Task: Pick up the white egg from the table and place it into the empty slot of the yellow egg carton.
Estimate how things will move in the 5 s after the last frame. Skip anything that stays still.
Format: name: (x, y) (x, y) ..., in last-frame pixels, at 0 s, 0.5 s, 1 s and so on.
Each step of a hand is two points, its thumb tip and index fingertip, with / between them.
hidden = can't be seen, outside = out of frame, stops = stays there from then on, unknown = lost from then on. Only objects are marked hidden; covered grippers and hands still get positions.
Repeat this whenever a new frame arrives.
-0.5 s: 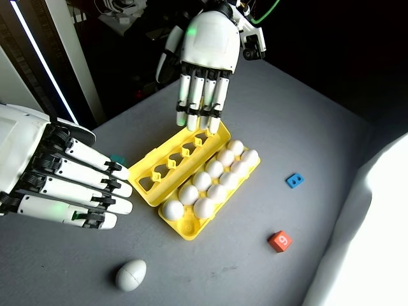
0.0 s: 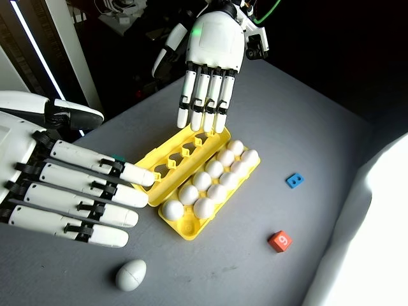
white egg: (131, 275) (131, 275) (131, 275) (131, 275) (131, 275) (131, 275) (131, 275) hidden hidden hidden (142, 273)
left robot hand: (103, 119)/(154, 179) (97, 135)/(140, 201) (91, 152)/(126, 224) (106, 180)/(140, 240) (118, 229)/(153, 285) (117, 238)/(158, 282) (120, 249)/(155, 286) (125, 256)/(156, 282) (127, 259)/(157, 281) (126, 263)/(154, 281) (130, 262)/(157, 281)
right robot hand: (154, 76)/(181, 128) (153, 78)/(178, 130) (152, 80)/(175, 132) (144, 78)/(166, 131) (147, 80)/(170, 133) (148, 80)/(173, 133) (154, 80)/(180, 132) stops

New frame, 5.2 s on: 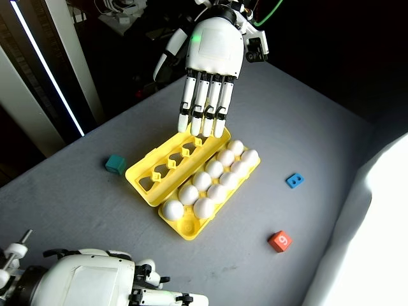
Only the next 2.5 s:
white egg: (142, 273) hidden hidden hidden hidden (190, 224)
left robot hand: (131, 261)/(158, 281) (154, 238)/(181, 255) (176, 215)/(205, 228) (179, 198)/(210, 213) (152, 191)/(190, 213) (125, 183)/(169, 214)

